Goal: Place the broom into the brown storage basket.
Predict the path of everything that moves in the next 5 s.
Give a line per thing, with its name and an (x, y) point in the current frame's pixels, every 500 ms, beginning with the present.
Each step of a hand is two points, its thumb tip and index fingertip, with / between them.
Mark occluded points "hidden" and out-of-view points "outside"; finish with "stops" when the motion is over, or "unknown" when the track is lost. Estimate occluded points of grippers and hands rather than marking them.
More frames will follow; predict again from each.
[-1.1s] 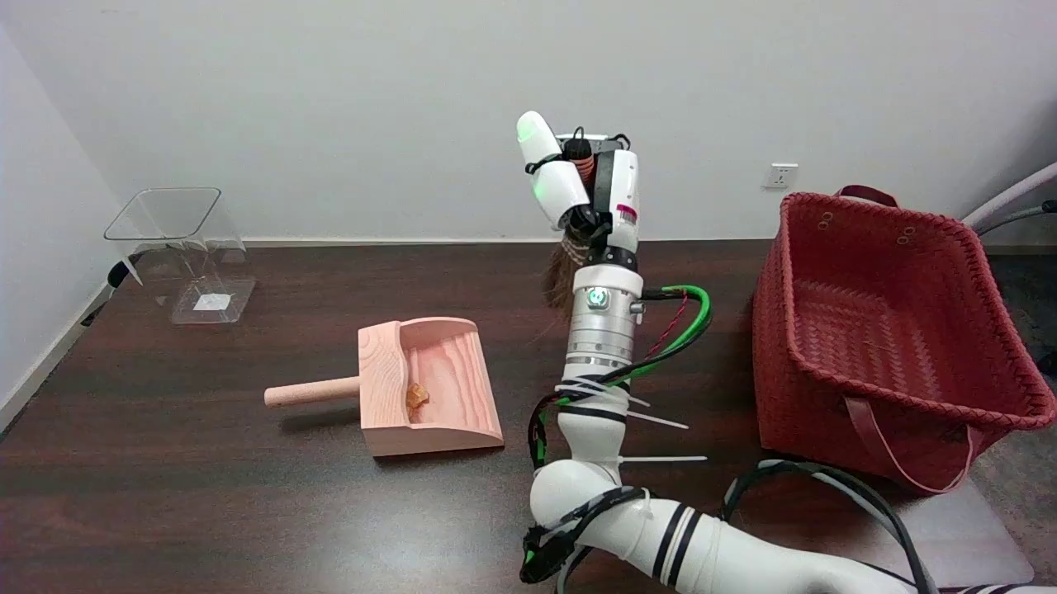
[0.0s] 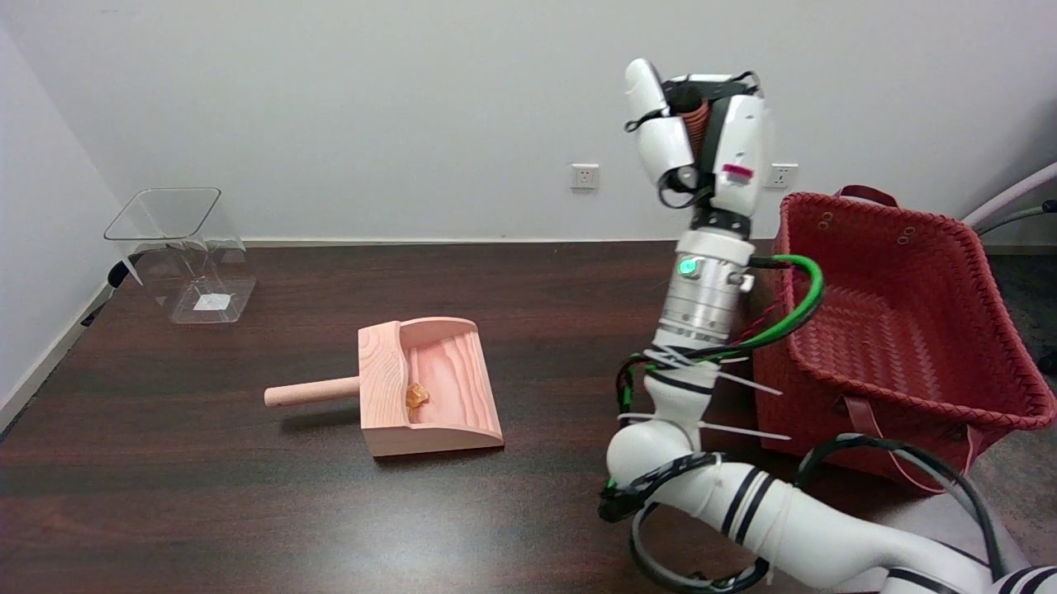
small brown broom: (699, 203) (783, 194) (845, 200) (861, 234) (852, 266) (830, 278) (810, 283) (799, 288) (798, 290) hidden hidden
reddish-brown woven basket: (897, 335) (897, 335) (897, 335) (897, 335) (897, 335) (897, 335) (895, 334) (888, 333) (878, 332) stops
white five-fingered robot hand: (639, 66)/(671, 84) (727, 44)/(759, 65) (787, 45)/(819, 65) (794, 83)/(823, 101) (782, 122)/(810, 138) (765, 142)/(791, 158) (746, 151)/(772, 167) (737, 156)/(761, 161) (743, 150)/(761, 132) (740, 147)/(776, 132) (747, 153)/(799, 111)

